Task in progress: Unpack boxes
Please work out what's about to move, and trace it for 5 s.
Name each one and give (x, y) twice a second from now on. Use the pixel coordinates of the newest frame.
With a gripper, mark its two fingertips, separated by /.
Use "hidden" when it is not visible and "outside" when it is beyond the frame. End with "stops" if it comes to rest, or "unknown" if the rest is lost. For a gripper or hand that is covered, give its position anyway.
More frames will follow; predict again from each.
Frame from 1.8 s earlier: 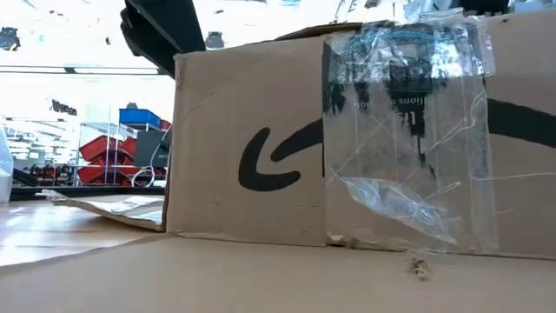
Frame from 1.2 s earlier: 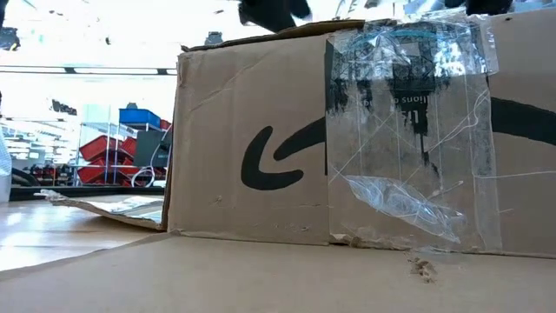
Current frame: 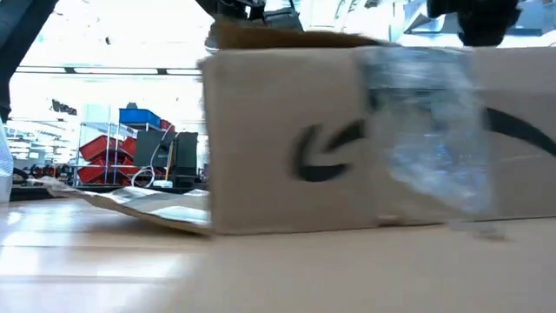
brown cardboard box: (378, 143) (391, 158) (387, 158) (374, 157) (365, 160) (379, 168) stops
left gripper: (239, 78)/(265, 74) (294, 94)/(313, 85) (287, 135)/(306, 130) (268, 159)/(286, 154) (243, 152)/(260, 146) (263, 106)/(282, 98) outside outside outside outside outside
right gripper: (473, 78)/(491, 78) outside outside outside (450, 60)/(465, 58) (422, 26)/(436, 28) outside outside outside outside outside

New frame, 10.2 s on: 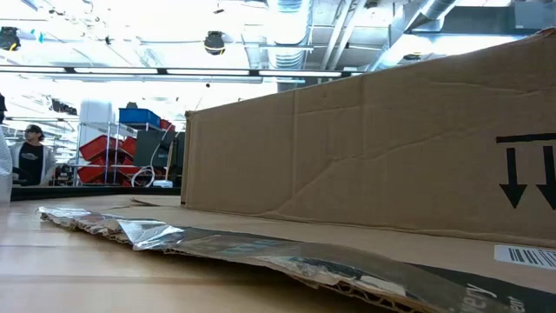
gray utility knife: hidden hidden hidden hidden hidden (353, 5) hidden (330, 4) (334, 6) hidden hidden
left gripper: outside outside outside outside outside (314, 4)/(311, 0) (323, 5)/(319, 0) (326, 5)/(323, 0) (334, 2)/(330, 0) (335, 4)/(331, 1) (339, 8)/(336, 2)

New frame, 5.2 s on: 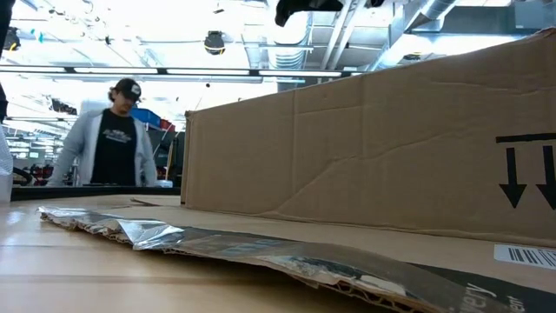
gray utility knife: hidden hidden (320, 23) (320, 17) (322, 10) (326, 6) (331, 2) (341, 1) (352, 1) (333, 6) (326, 7)
left gripper: (342, 8)/(339, 2) (320, 23)/(319, 14) (297, 38)/(299, 26) (289, 39)/(291, 25) (291, 32)/(292, 19) (293, 28)/(294, 17) (295, 23)/(296, 14) (295, 17)/(296, 9) (294, 10)/(295, 3) stops
right gripper: outside outside (323, 14)/(334, 24) (334, 11)/(338, 21) (345, 7)/(342, 15) (345, 4)/(347, 10) (346, 1)/(351, 5) (342, 0)/(349, 3) (337, 0)/(346, 3) (346, 6)/(353, 15) (344, 6)/(351, 17)

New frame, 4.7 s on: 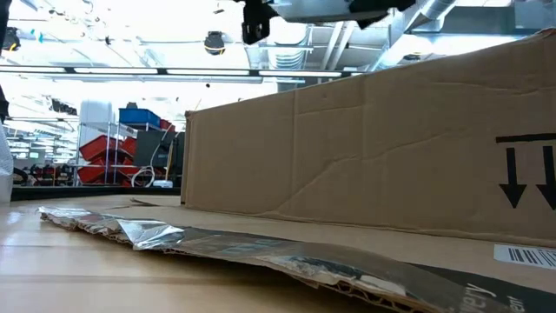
gray utility knife: (326, 9) (326, 5) (326, 2) (321, 2) (315, 3) (314, 4) (314, 2) (313, 1) (309, 19) (304, 30) (295, 16)
left gripper: (291, 12)/(294, 0) (295, 9)/(294, 0) (299, 5)/(295, 0) (300, 7)/(295, 0) (300, 11)/(295, 0) (300, 13)/(295, 0) (300, 9)/(295, 0) (298, 7)/(294, 0) (300, 18)/(288, 22) (298, 29)/(283, 37) (280, 44)/(280, 30)
right gripper: (349, 8)/(356, 19) (341, 4)/(347, 15) (332, 1)/(339, 10) (331, 0)/(339, 12) (333, 0)/(341, 15) (333, 0)/(340, 16) (331, 0)/(339, 11) (330, 0)/(337, 10) (324, 3)/(333, 16) (323, 4)/(332, 17) (331, 0)/(337, 3)

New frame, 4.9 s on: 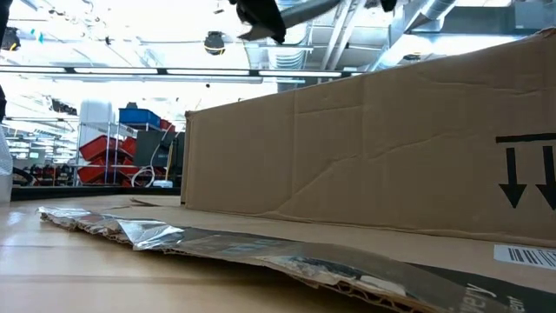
gray utility knife: (297, 15) (288, 21) (281, 14) (274, 7) (270, 5) (269, 5) (268, 5) (268, 6) (268, 6) (294, 10) (361, 19)
left gripper: (282, 43)/(283, 29) (268, 48)/(267, 33) (271, 38)/(269, 25) (273, 28)/(272, 16) (274, 24)/(273, 13) (275, 23)/(274, 12) (275, 22)/(275, 11) (275, 23)/(274, 12) (275, 23)/(274, 12) (273, 28)/(273, 16) (268, 40)/(268, 26)
right gripper: (334, 0)/(341, 3) (318, 0)/(325, 6) (309, 0)/(315, 5) (299, 0)/(306, 3) (293, 0)/(300, 3) (289, 0)/(296, 3) (285, 0)/(292, 3) (286, 0)/(293, 3) (286, 0)/(293, 3) (310, 1)/(316, 7) (369, 3)/(375, 15)

